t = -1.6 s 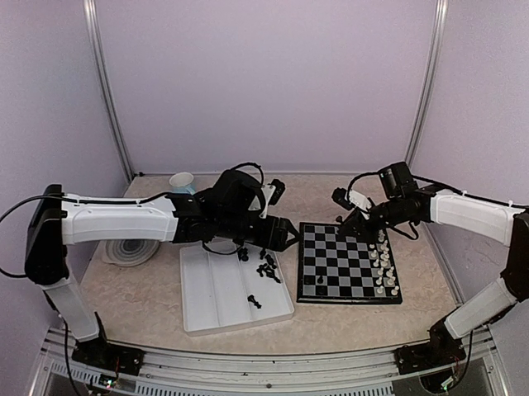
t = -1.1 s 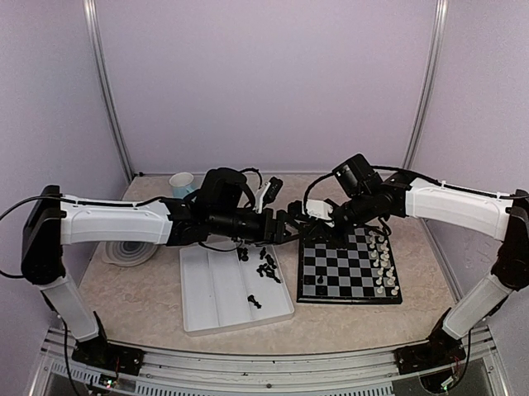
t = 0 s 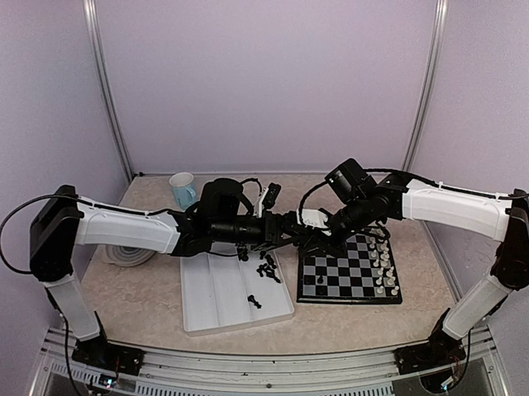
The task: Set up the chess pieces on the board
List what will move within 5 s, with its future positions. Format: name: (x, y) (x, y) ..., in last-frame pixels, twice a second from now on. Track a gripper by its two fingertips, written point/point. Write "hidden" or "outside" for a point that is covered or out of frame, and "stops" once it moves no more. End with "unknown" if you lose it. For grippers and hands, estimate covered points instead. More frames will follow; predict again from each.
black chess piece: (301, 240) (301, 240) (301, 239) (305, 233) (308, 226) (308, 225) (306, 226) (305, 227) (305, 227) (307, 223) (312, 215)
robot's left gripper: (298, 237)/(304, 234) (297, 240)/(303, 237) (298, 240)/(301, 238) (296, 237)/(298, 235) (303, 226)/(304, 223) (304, 225)/(304, 222) (305, 227)/(305, 224) (305, 228)/(305, 225) (304, 229)/(304, 226) (301, 235)/(300, 220) (256, 214)/(270, 203)
robot's right gripper: (300, 255)/(300, 252) (300, 253)/(300, 250) (300, 253)/(300, 249) (322, 216)/(321, 203) (316, 224)/(312, 219) (315, 226)/(312, 222) (312, 229)/(310, 225) (309, 231)/(307, 228) (307, 232)/(306, 230) (308, 227)/(308, 225) (314, 231)/(314, 228)

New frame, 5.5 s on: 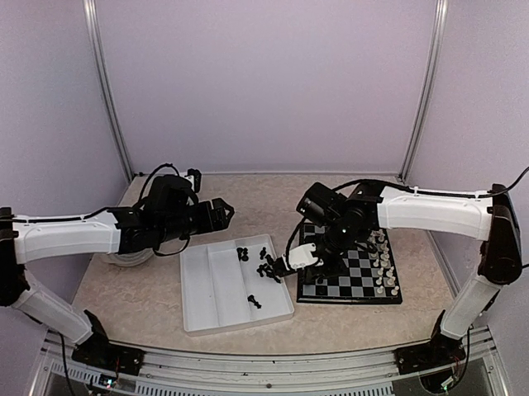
robot's left gripper: (206, 216)/(232, 210) (197, 222)/(224, 216) (199, 224)/(225, 218) (203, 223)/(228, 216) (204, 224)/(229, 218) (206, 226)/(231, 219) (207, 227)/(232, 221) (208, 228)/(233, 221) (208, 229)/(234, 223) (209, 229)/(234, 223) (240, 236)/(264, 245)
robot's right gripper: (308, 279)/(307, 276) (318, 295)/(316, 292) (317, 292)/(315, 289) (314, 289)/(313, 285) (313, 291)/(310, 283) (313, 291)/(310, 284) (312, 291)/(310, 285) (313, 291)/(311, 287) (310, 291)/(308, 288) (307, 292)/(304, 285) (300, 261)/(299, 251)

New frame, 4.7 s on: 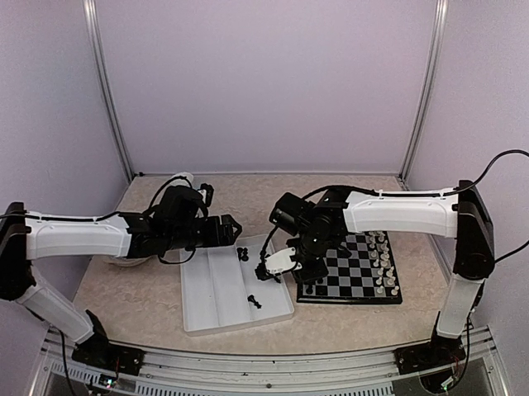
tall black chess piece: (255, 302) (255, 302) (255, 302) (255, 302) hidden hidden hidden hidden (283, 271) (286, 268) (287, 267)
robot's left gripper: (215, 232)/(241, 229) (245, 254)/(264, 267) (247, 275)/(262, 294) (248, 282)/(257, 305) (255, 285)/(260, 302) (252, 290)/(259, 303) (251, 300)/(254, 304) (253, 295)/(255, 297) (275, 272)/(277, 275) (285, 271)/(287, 273) (285, 270)/(287, 273)
robot's right gripper: (298, 281)/(295, 272) (316, 251)/(315, 241) (319, 257)/(318, 248) (318, 258)/(317, 249) (317, 260)/(317, 250) (317, 260)/(317, 251) (318, 262)/(318, 253) (318, 258)/(318, 250) (295, 247)/(295, 241) (289, 261)/(288, 256) (288, 265)/(288, 262)

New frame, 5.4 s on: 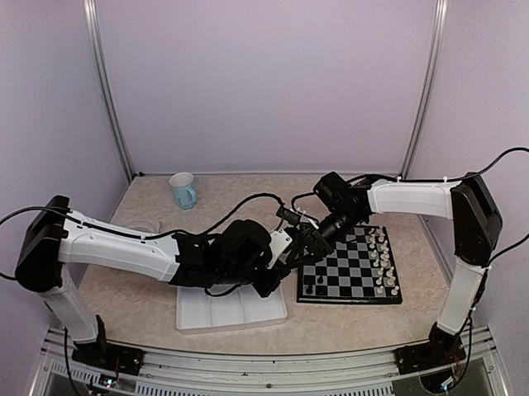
tall black chess piece: (288, 266) (288, 266) (294, 258) (309, 257) (311, 264) stops
robot's left gripper: (286, 270)/(288, 272) (282, 265)/(291, 275) (264, 254)/(285, 275) (254, 246)/(276, 263) (246, 247)/(270, 263) (243, 245)/(266, 260) (241, 245)/(265, 260) (237, 249)/(256, 256) (247, 243)/(263, 246) (249, 258)/(261, 261) (254, 256)/(265, 259)
robot's right gripper: (288, 267)/(288, 263) (288, 265)/(288, 264) (299, 253)/(299, 252) (313, 254)/(313, 252) (313, 260)/(314, 258) (314, 264)/(314, 261) (310, 266)/(312, 262) (310, 248)/(314, 238) (326, 243)/(329, 233) stops

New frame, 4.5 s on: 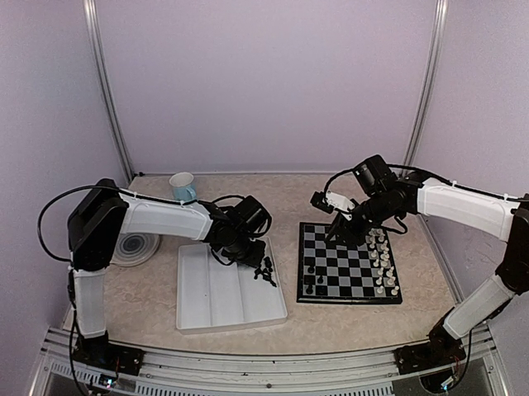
black pawn: hidden hidden hidden hidden hidden (273, 248) (283, 253) (278, 259) (273, 264) (266, 280) (262, 293)
robot's left gripper: (248, 258)/(260, 261) (255, 255)/(266, 258) (257, 258)/(263, 259) (256, 258)/(259, 259) (248, 257)/(250, 258) (274, 258)/(276, 259) (281, 256)/(282, 258) (279, 237)/(281, 238) (275, 248)/(276, 247) (258, 282)/(259, 280) (253, 287)/(263, 283)
robot's right gripper: (327, 242)/(330, 232) (326, 242)/(330, 233) (326, 242)/(329, 233) (325, 244)/(328, 235) (316, 226)/(319, 217) (297, 235)/(298, 230) (291, 252)/(290, 249) (304, 240)/(306, 233) (323, 238)/(326, 226) (315, 250)/(317, 237) (306, 264)/(306, 251)

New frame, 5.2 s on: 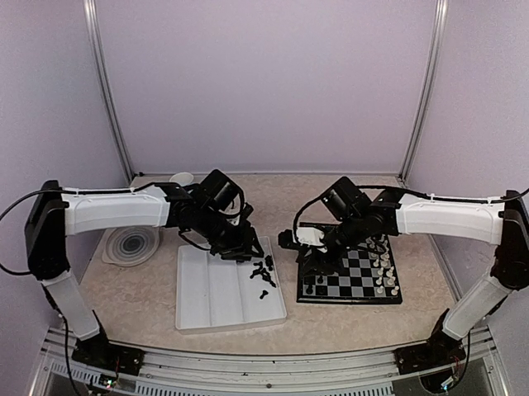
black pawn: (264, 295) (264, 295) (264, 295) (264, 295) (264, 296) (265, 290) (266, 255) (266, 237) (267, 232) (270, 231) (276, 227)
robot's left gripper: (251, 258)/(263, 255) (208, 210)/(229, 205) (209, 216)/(229, 212) (209, 220)/(229, 217) (209, 222)/(229, 218) (210, 222)/(229, 219) (226, 224)/(243, 219) (254, 232)/(266, 227) (263, 234)/(269, 231) (267, 233)/(268, 232) (282, 222)/(283, 221)
robot's right gripper: (299, 276)/(298, 263) (269, 299)/(264, 287) (267, 297)/(262, 284) (267, 299)/(263, 289) (270, 297)/(267, 291) (265, 293)/(264, 289) (269, 238)/(270, 234) (270, 237)/(270, 234) (269, 235)/(270, 231) (271, 235)/(272, 231) (286, 228)/(288, 220)

